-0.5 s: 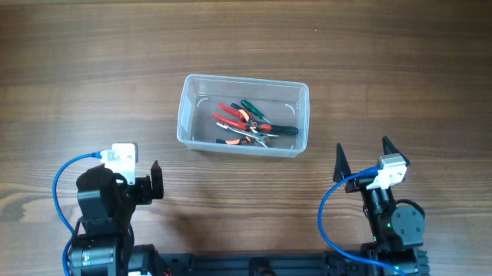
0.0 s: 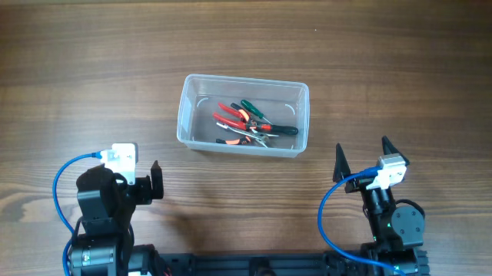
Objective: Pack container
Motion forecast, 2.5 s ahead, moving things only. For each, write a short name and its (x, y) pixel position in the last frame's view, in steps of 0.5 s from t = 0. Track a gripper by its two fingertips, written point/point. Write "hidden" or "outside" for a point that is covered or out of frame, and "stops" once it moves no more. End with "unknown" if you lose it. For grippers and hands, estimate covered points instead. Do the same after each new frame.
robot's left gripper: (113, 163)/(155, 164) (124, 161)/(170, 170) (136, 137)/(181, 148) (141, 145)/(180, 150) stops

